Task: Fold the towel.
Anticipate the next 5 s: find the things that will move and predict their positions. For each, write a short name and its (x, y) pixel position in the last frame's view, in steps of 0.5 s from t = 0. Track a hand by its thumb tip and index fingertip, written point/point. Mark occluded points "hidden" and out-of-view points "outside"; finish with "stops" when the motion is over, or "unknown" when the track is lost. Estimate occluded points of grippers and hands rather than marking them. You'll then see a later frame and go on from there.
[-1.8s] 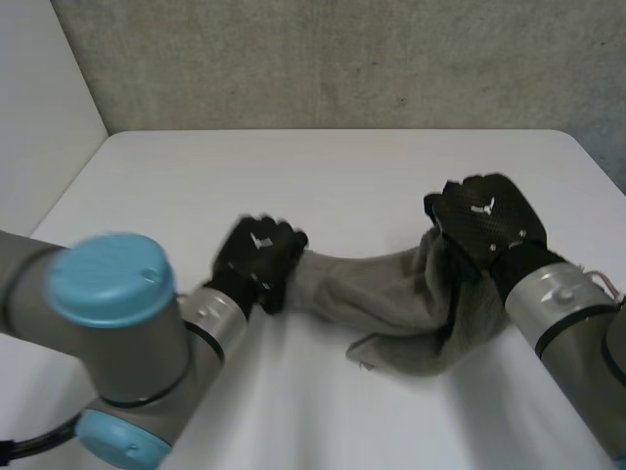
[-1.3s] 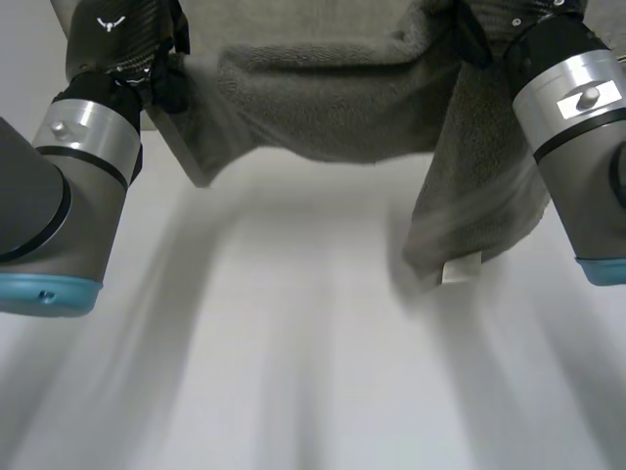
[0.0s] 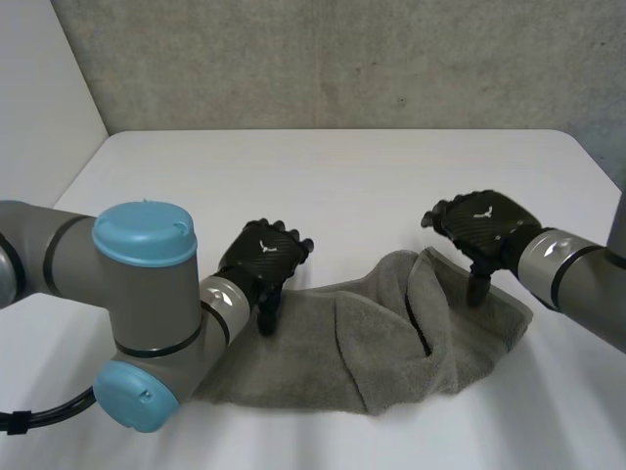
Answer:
grey towel: (360, 338) (360, 338) (374, 335) (370, 261) (366, 187) (354, 181) (345, 250) (352, 266) (354, 263) stops
left robot hand: (266, 330)/(309, 246) (290, 343)/(335, 262) (299, 348)/(344, 269) (277, 261)/(312, 197) (254, 174)/(280, 125) (240, 194)/(266, 149) (233, 312)/(270, 258) (224, 326)/(260, 269) (231, 304)/(257, 260) (235, 294)/(258, 255) (238, 305)/(261, 262)
right robot hand: (474, 303)/(426, 222) (457, 308)/(419, 271) (515, 293)/(486, 256) (508, 235)/(482, 194) (502, 178)/(479, 133) (504, 199)/(479, 154) (526, 279)/(499, 234) (523, 299)/(498, 246) (457, 343)/(428, 290) (436, 352)/(409, 303) (462, 330)/(438, 286)

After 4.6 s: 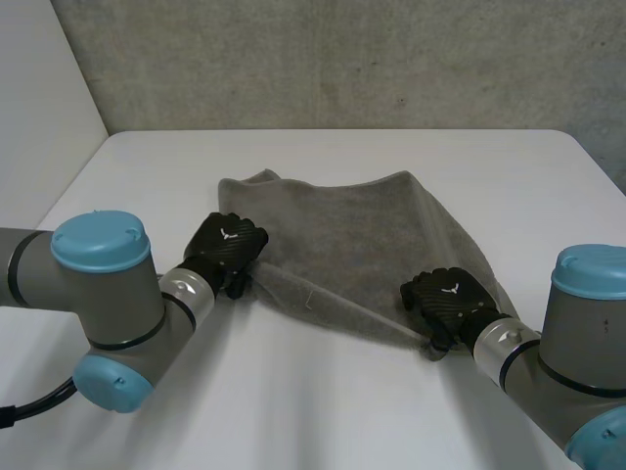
grey towel: (355, 262) (358, 260) (361, 257) (362, 256) (362, 255) (356, 243) (346, 224) (336, 205) (335, 212) (339, 230) (339, 228)
left robot hand: (236, 293)/(258, 255) (238, 308)/(261, 263) (241, 323)/(264, 272) (240, 319)/(263, 272) (238, 309)/(259, 269) (224, 287)/(243, 250) (201, 256)/(218, 219) (177, 225)/(193, 189) (156, 231)/(171, 194) (139, 254)/(155, 217) (137, 254)/(154, 215)
right robot hand: (434, 352)/(408, 304) (469, 324)/(446, 282) (503, 296)/(484, 261) (509, 289)/(491, 255) (508, 287)/(490, 253) (501, 279)/(481, 244) (491, 265)/(466, 231) (480, 252)/(451, 217) (487, 270)/(463, 234) (505, 298)/(489, 260) (520, 282)/(497, 243)

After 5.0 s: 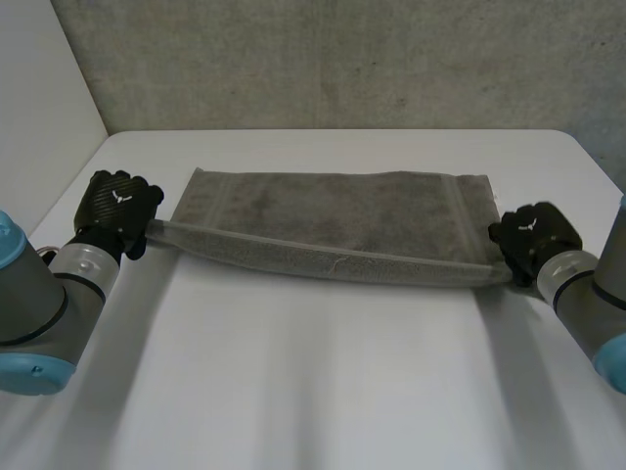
grey towel: (339, 228) (339, 216) (345, 238) (353, 272) (356, 271) (354, 280) (354, 280) (359, 284) (364, 287) (368, 290) (369, 288)
left robot hand: (137, 254)/(154, 215) (128, 244)/(145, 201) (109, 248)/(134, 202) (124, 258)/(151, 215) (184, 242)/(201, 210) (180, 258)/(207, 183) (184, 295)/(211, 201) (186, 284)/(211, 188) (187, 273)/(210, 176) (199, 268)/(221, 169) (250, 284)/(280, 185)
right robot hand: (520, 282)/(497, 243) (550, 244)/(528, 204) (587, 235)/(559, 193) (586, 238)/(558, 198) (529, 232)/(512, 200) (526, 254)/(502, 184) (548, 309)/(519, 262) (477, 293)/(448, 246) (407, 276)/(377, 229) (364, 267)/(332, 216) (433, 290)/(395, 219)

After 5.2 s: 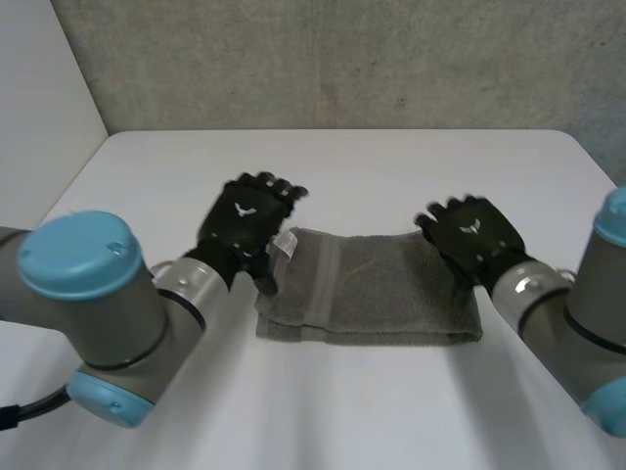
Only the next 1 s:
grey towel: (370, 288) (368, 288) (339, 282)
left robot hand: (270, 291)/(304, 192) (281, 310)/(314, 214) (242, 259)/(258, 154)
right robot hand: (461, 299)/(421, 220) (477, 331)/(453, 287) (346, 349)/(311, 304)

